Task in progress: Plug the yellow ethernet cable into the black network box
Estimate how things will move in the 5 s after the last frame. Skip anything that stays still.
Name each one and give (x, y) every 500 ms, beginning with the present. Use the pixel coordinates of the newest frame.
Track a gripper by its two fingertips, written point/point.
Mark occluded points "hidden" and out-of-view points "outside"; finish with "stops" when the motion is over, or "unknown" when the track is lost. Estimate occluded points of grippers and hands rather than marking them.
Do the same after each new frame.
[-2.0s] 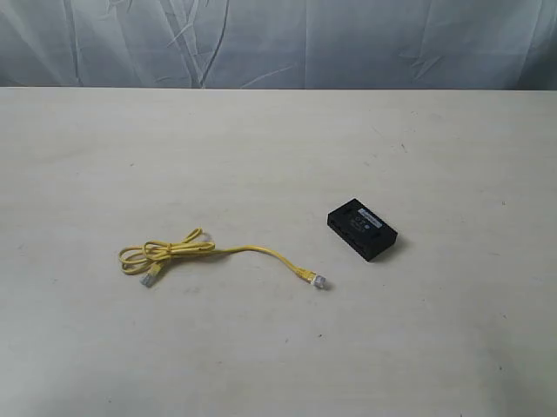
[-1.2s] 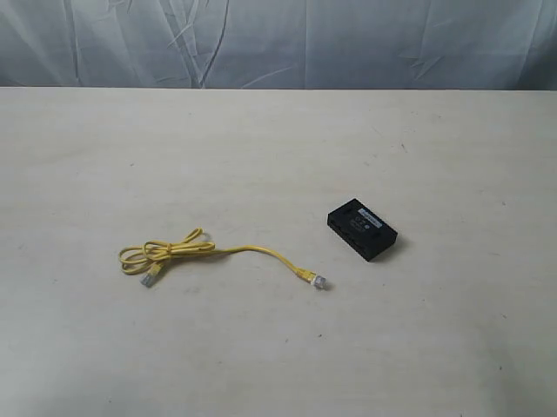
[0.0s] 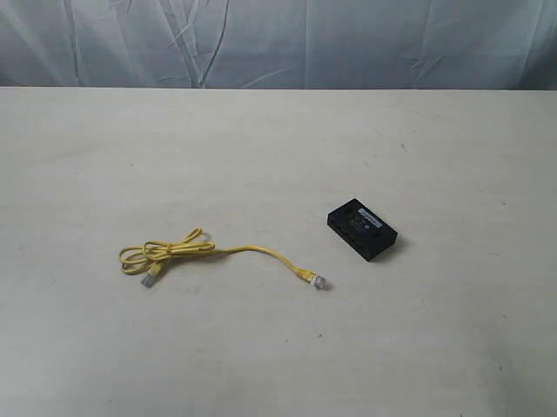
yellow ethernet cable: (193, 254) (193, 254) (193, 254) (193, 254) (193, 254) (193, 254) (193, 254) (192, 255) (168, 278) (162, 292) (158, 296)
robot's left gripper: outside outside (98, 174)/(98, 175) (206, 187)/(206, 188) (253, 219)/(253, 220) (268, 234)/(263, 243) (272, 242)/(262, 260) (267, 252)/(266, 255) (237, 238)/(237, 240) (246, 244)/(247, 247) (233, 248)/(233, 250)

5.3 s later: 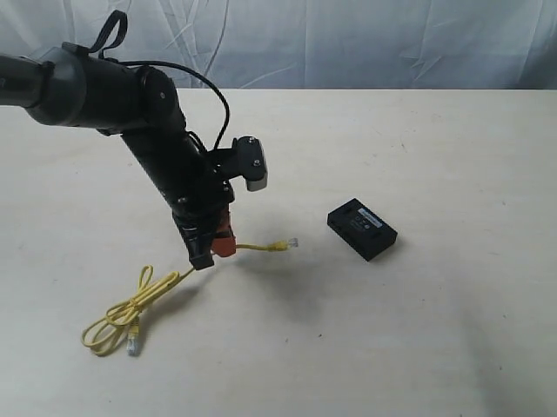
yellow ethernet cable: (155, 298) (144, 299) (164, 296) (176, 299) (193, 298) (197, 298) (209, 285) (209, 287) (207, 292) (209, 291) (212, 289)
robot's left gripper: (231, 249)/(231, 252) (220, 242)/(220, 244) (236, 239)/(236, 242) (244, 247)/(244, 249) (259, 248)/(260, 250) (261, 249)/(262, 251) (271, 234)/(272, 236) (273, 242)/(274, 245) (270, 245)/(270, 247) (274, 245)/(274, 247) (277, 244)/(277, 246)
robot's right gripper: outside outside (457, 135)/(457, 135) (385, 186)/(385, 186) (374, 208)/(374, 208) (371, 223)/(371, 223) stops

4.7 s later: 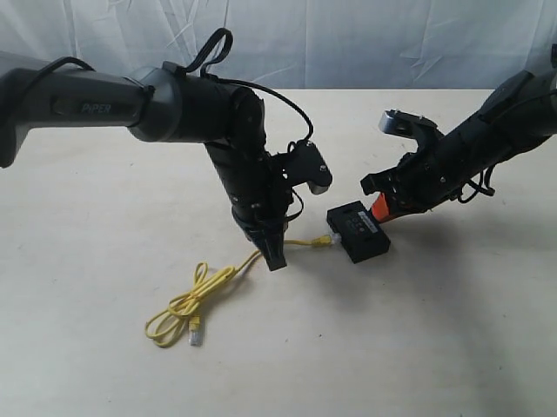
robot's left gripper: (276, 245)/(277, 247) (277, 244)/(277, 246) (276, 244)/(277, 246) (268, 242)/(269, 244) (269, 237)/(270, 239) (269, 244)/(269, 246) (273, 239)/(274, 242) (267, 234)/(268, 237) (269, 242)/(270, 244) (268, 237)/(269, 240) (279, 236)/(280, 238)

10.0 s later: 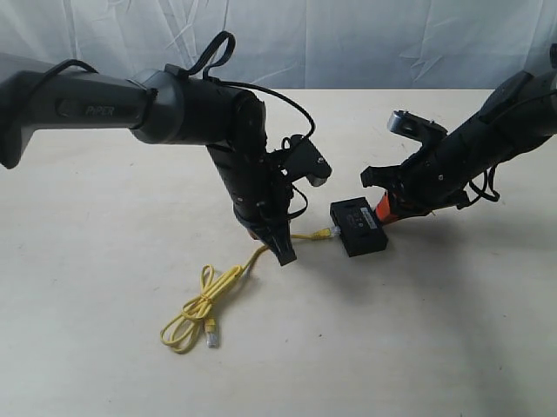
robot's left gripper: (277, 242)/(278, 244) (273, 240)/(274, 242) (279, 239)/(280, 241) (282, 236)/(283, 238) (283, 236)/(283, 238) (282, 236)/(283, 238) (283, 236)/(284, 237) (282, 236)/(283, 238) (282, 236)/(283, 238) (280, 229)/(287, 243) (275, 209)/(279, 217)
robot's right gripper: (374, 223)/(374, 223) (374, 223)/(374, 223) (374, 223)/(374, 223) (373, 224)/(373, 224) (376, 223)/(376, 223) (370, 220)/(370, 220) (386, 218)/(386, 218) (379, 220)/(379, 220) (380, 218)/(380, 218) (400, 191)/(400, 191) (400, 185)/(400, 185)

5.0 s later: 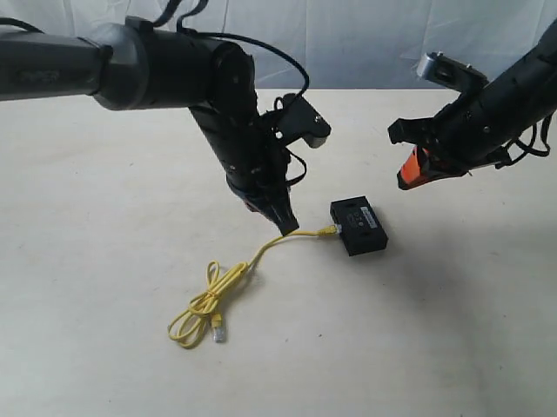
robot's left gripper: (275, 209)/(279, 217) (225, 154)/(225, 155) (106, 77)/(107, 77) outside outside stops
robot's right gripper: (400, 185)/(400, 185) (451, 185)/(451, 185) outside outside outside outside outside outside outside outside outside

